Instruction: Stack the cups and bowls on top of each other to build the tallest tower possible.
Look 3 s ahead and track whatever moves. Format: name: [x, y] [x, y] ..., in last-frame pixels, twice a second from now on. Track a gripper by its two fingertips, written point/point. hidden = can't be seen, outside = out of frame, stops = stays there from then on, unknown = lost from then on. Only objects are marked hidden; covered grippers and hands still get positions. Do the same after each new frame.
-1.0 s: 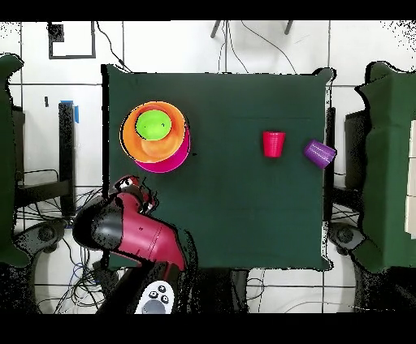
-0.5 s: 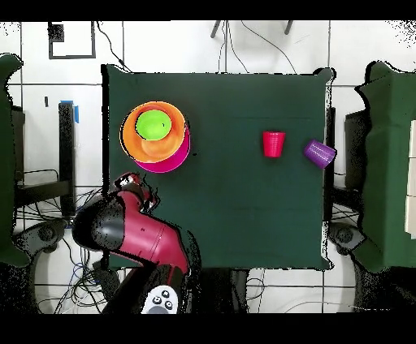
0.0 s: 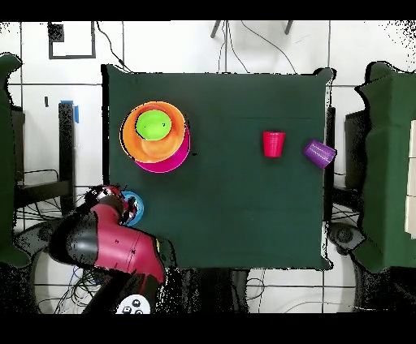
gripper: [124, 185]/[134, 195] [122, 189]/[131, 199] [129, 189]/[137, 200] [132, 192]/[140, 202] [132, 197]/[139, 206] [128, 199]/[135, 209] [123, 202]/[131, 212]

